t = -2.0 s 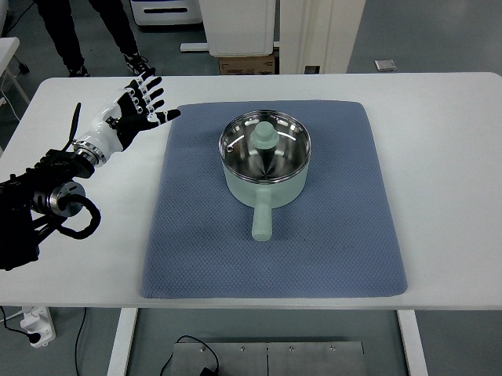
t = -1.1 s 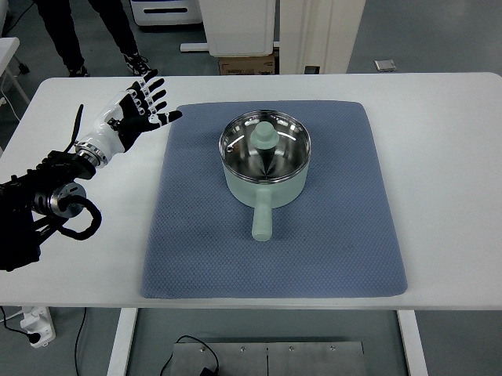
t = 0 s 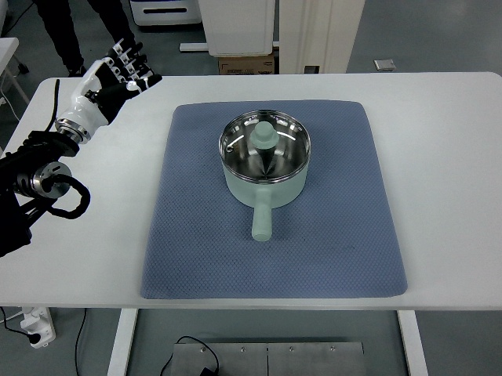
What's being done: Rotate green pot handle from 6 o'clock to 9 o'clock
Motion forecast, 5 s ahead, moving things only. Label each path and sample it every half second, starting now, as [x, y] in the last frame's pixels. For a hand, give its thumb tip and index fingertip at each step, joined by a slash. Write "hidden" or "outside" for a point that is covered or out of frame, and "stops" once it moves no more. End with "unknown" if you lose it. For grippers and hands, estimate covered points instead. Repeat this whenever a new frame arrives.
black and white robot hand: [161, 77]/[132, 38] [166, 9]/[126, 0] [232, 35]/[218, 0] [265, 106]/[293, 37] [261, 206]/[330, 125] [260, 257]/[345, 188] [257, 276]/[342, 233] [244, 291]/[331, 264] [244, 280]/[328, 256] [238, 275]/[323, 257] [232, 270]/[318, 258]

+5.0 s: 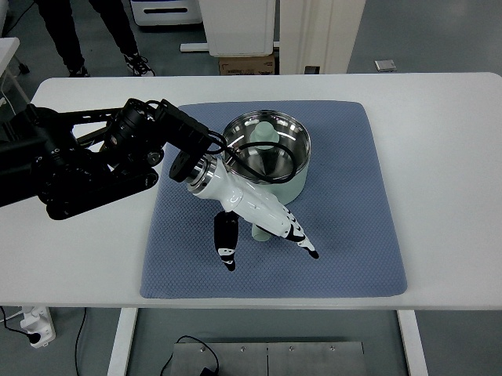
green pot with glass lid: [265, 163] [265, 163] [265, 163] [264, 163] [262, 164] [260, 163] [258, 163] [257, 161] stops
black and white robot hand: [232, 270]/[318, 258] [227, 268]/[313, 262] [222, 266]/[308, 266] [208, 264]/[294, 268] [189, 263]/[275, 267] [169, 259]/[253, 260] [148, 254]/[232, 253] [134, 248]/[217, 243] [124, 234]/[203, 224] [127, 230]/[206, 219] [131, 218]/[206, 201]

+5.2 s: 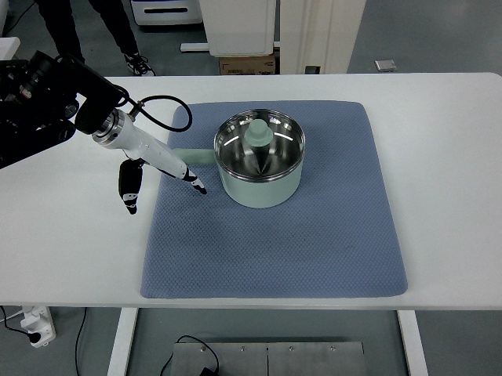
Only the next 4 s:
black and white robot hand: [133, 213]/[206, 193] [149, 250]/[231, 234] [237, 208]/[319, 147] [244, 78]/[265, 24] [219, 53]/[204, 3] [198, 65]/[165, 21] [188, 85]/[151, 57] [192, 93]/[158, 69] [198, 99]/[166, 78]

